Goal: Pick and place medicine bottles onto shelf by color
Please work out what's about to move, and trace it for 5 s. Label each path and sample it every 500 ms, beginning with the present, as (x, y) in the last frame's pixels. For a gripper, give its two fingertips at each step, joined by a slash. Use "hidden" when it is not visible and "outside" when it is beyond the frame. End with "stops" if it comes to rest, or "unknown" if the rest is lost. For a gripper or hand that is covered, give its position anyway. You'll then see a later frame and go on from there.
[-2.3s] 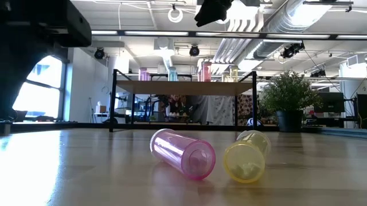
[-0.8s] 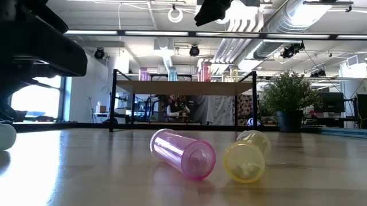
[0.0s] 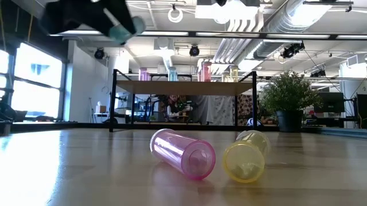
blue medicine bottle: (127, 30) (164, 5) (182, 6) hidden hidden hidden hidden hidden (193, 3) (191, 12) (185, 20)
robot's left gripper: (126, 45)/(134, 37) (170, 10)/(174, 4) (186, 13)/(190, 8) (193, 0)/outside outside outside outside outside (177, 4)/outside outside outside
robot's right gripper: outside outside outside outside outside outside outside outside outside (188, 7)/(190, 11) (174, 16)/(177, 20)

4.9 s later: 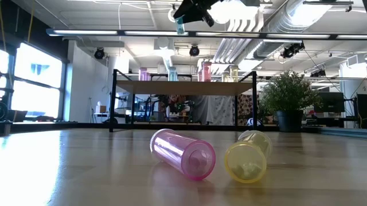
blue medicine bottle: (179, 24) (201, 11) (218, 10) (208, 23) (181, 38) (170, 51) (171, 57) (169, 70) stops
robot's right gripper: (175, 18)/(178, 22) (188, 4)/(190, 9) (218, 12)/(220, 16) (211, 4)/(212, 9) (175, 24)/(178, 29) (166, 43)/(170, 46) (167, 50)/(172, 52) (164, 62)/(169, 65) (166, 63)/(171, 65) (167, 65)/(172, 67) (166, 65)/(175, 68)

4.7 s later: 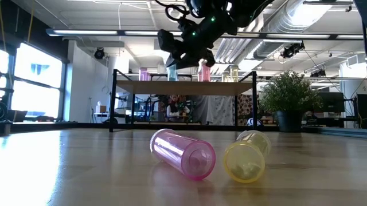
robot's right gripper: (167, 65)/(173, 68) (166, 65)/(175, 68) (168, 68)/(176, 71) (169, 69)/(177, 71) (169, 69)/(178, 71) (169, 70)/(176, 72) (169, 70)/(177, 72) (173, 68)/(180, 71) (167, 69)/(173, 72) stops

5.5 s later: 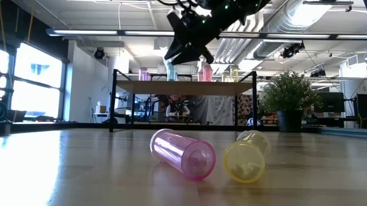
robot's left gripper: outside (140, 4)/outside (140, 5)/(143, 0) (140, 5)/(143, 0) (139, 7)/(142, 4) (135, 14)/(140, 10) (133, 17)/(138, 13) stops
robot's right gripper: (165, 59)/(171, 64) (180, 32)/(188, 42) (188, 16)/(196, 28) (203, 16)/(208, 24) (205, 14)/(209, 19) (217, 24)/(222, 28) (203, 27)/(208, 33) (198, 14)/(205, 23) (204, 28)/(212, 35) (204, 45)/(214, 50) (204, 59)/(215, 62)

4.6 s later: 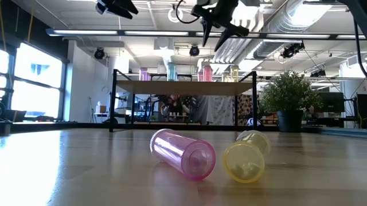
robot's right gripper: (204, 47)/(215, 51) (204, 62)/(215, 65) (203, 70)/(214, 72) (202, 69)/(213, 71) (203, 70)/(211, 71) (205, 68)/(212, 70) (205, 68)/(213, 70) (204, 69)/(214, 70) (197, 47)/(207, 51) (190, 22)/(202, 29) outside/(210, 4)

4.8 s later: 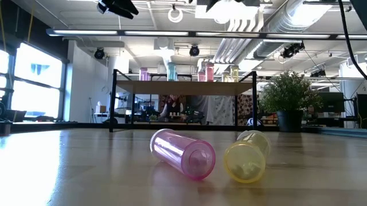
purple medicine bottle: (182, 154) (182, 154) (182, 154) (182, 154) (182, 154) (182, 154) (183, 155) (163, 137) hidden hidden hidden
robot's left gripper: (133, 18)/(138, 14) (128, 26)/(133, 20) (111, 37)/(116, 29) (109, 38)/(113, 31) (109, 38)/(113, 31) (109, 38)/(113, 31) (109, 38)/(113, 31) (111, 37)/(112, 29) (106, 30)/(99, 18) (96, 12)/outside outside
robot's right gripper: (194, 5)/(207, 14) outside outside (156, 5)/(193, 36) (167, 87)/(207, 102) (172, 144)/(213, 146) (179, 165)/(215, 164) (171, 148)/(188, 150) (86, 45)/(105, 57) outside/(68, 4) outside

